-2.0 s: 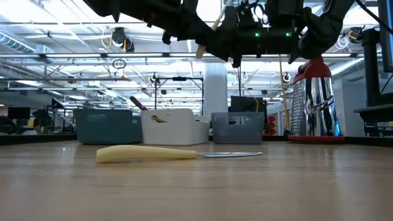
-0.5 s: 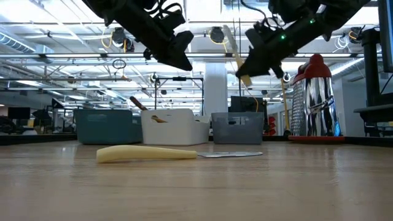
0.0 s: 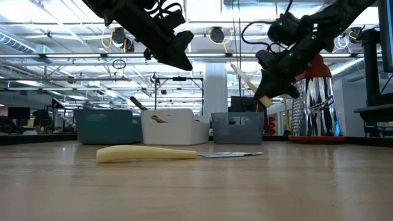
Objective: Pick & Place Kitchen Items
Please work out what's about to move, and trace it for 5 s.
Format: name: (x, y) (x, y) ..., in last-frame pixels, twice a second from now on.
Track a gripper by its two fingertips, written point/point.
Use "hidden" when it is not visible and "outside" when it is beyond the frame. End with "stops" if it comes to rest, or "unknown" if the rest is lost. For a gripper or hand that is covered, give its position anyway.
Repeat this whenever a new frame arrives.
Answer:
cream-handled knife: (251, 86) (253, 96) (257, 106) (253, 111) (243, 124) stops
robot's left gripper: (190, 68)/(192, 68) (190, 68)/(192, 68) (190, 68)/(192, 68) (190, 69)/(192, 68) (190, 68)/(192, 68) (195, 68)/(197, 67) (196, 72)/(197, 71) (188, 77)/(190, 71) (179, 112)/(180, 103) (157, 154)/(154, 157) (144, 162)/(143, 164)
robot's right gripper: (257, 97)/(259, 99) (256, 96)/(258, 99) (256, 100)/(259, 103) (253, 99)/(259, 105) (254, 101)/(260, 109) (243, 90)/(246, 98) (235, 77)/(234, 84) (227, 51)/(221, 58) (230, 42)/(220, 52) (231, 54)/(221, 62) (236, 64)/(226, 72)

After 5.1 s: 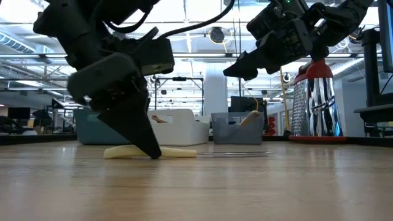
cream-handled knife: (187, 153) (186, 111) (190, 79) (199, 54) (205, 38) (207, 33) (208, 33) (210, 32) (209, 44) (223, 56) (235, 63)
robot's left gripper: (149, 160)/(148, 162) (170, 120)/(171, 120) (182, 79)/(184, 78) (206, 48)/(209, 46) (211, 38)/(213, 36) (214, 25)/(217, 21) (214, 27)/(217, 23) (209, 44)/(212, 42) (205, 51)/(208, 49) (203, 56)/(206, 55) (201, 62)/(203, 60)
robot's right gripper: (236, 64)/(226, 72) (235, 58)/(226, 68) (244, 27)/(228, 40) (213, 44)/(215, 56) (199, 42)/(203, 54) (200, 35)/(203, 46) (199, 37)/(200, 41) (199, 52)/(200, 56) (218, 58)/(219, 61) (237, 66)/(239, 68) (252, 64)/(254, 66)

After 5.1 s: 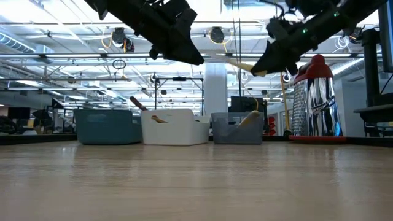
cream-handled knife: (237, 64) (246, 89) (255, 114) (253, 116) (251, 119) stops
robot's left gripper: (201, 62)/(203, 60) (197, 68)/(200, 67) (193, 74)/(196, 73) (193, 74)/(195, 74) (193, 74)/(195, 74) (193, 74)/(195, 74) (193, 74)/(195, 74) (193, 74)/(196, 74) (197, 66)/(200, 65) (194, 64)/(197, 63) (191, 66)/(195, 65)
robot's right gripper: (253, 69)/(255, 70) (264, 90)/(266, 93) (266, 104)/(269, 107) (263, 101)/(266, 105) (262, 101)/(267, 107) (255, 90)/(259, 99) (252, 38)/(250, 53) (293, 17)/(289, 42) outside outside outside

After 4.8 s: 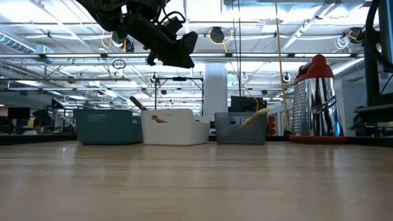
cream-handled knife: hidden hidden (386, 161) (357, 157) (329, 153) (329, 153) (329, 153) (331, 153) (322, 152) (310, 137) (294, 110)
robot's left gripper: (191, 66)/(195, 65) (191, 66)/(195, 65) (191, 68)/(194, 67) (190, 69)/(193, 68) (190, 70)/(193, 69) (188, 74)/(191, 74) stops
robot's right gripper: outside outside outside (358, 170)/(359, 170) (315, 138)/(317, 139) (312, 110)/(315, 120) (331, 118)/(335, 126) (348, 152)/(353, 154) (347, 153)/(343, 148) (341, 147)/(339, 146) (317, 101)/(318, 101)

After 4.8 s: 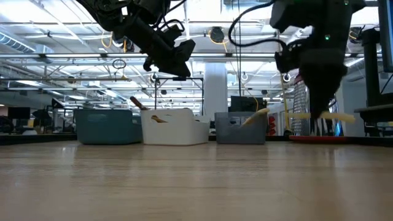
cream-handled knife: (301, 115) (283, 102) (265, 88) (256, 92) (255, 100) (247, 108) (241, 122) stops
robot's left gripper: (188, 75)/(191, 75) (187, 76)/(190, 76) (187, 77)/(190, 76) (184, 82)/(187, 81) (184, 82)/(187, 81) (184, 81)/(187, 81) (184, 81)/(187, 81) (186, 66)/(187, 66) (156, 30)/(156, 30) (129, 39)/(129, 39) (112, 46)/(112, 46)
robot's right gripper: (319, 116)/(319, 116) (295, 82)/(297, 84) (273, 72)/(278, 76) (250, 77)/(254, 81) (257, 90)/(261, 94) (252, 87)/(257, 94) (239, 57)/(240, 65) outside/(251, 1) (270, 9)/(270, 9) (277, 56)/(277, 56) (283, 57)/(283, 57)

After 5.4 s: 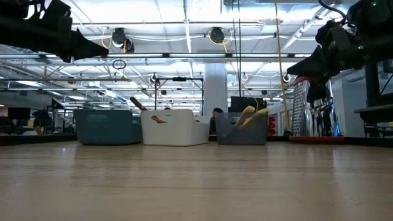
robot's left gripper: (109, 51)/(109, 51) (100, 52)/(100, 51) (101, 48)/(101, 48) (101, 55)/(101, 55) (101, 58)/(101, 58) (101, 57)/(101, 57) (100, 61)/(100, 61) (100, 63)/(100, 62) (99, 61)/(99, 61) (98, 55)/(98, 55) (97, 57)/(97, 57)
robot's right gripper: (290, 66)/(290, 66) (296, 61)/(296, 61) (293, 68)/(293, 68) (294, 63)/(294, 63) (303, 52)/(303, 52) (313, 52)/(313, 52) (311, 58)/(311, 58) (315, 53)/(315, 53) stops

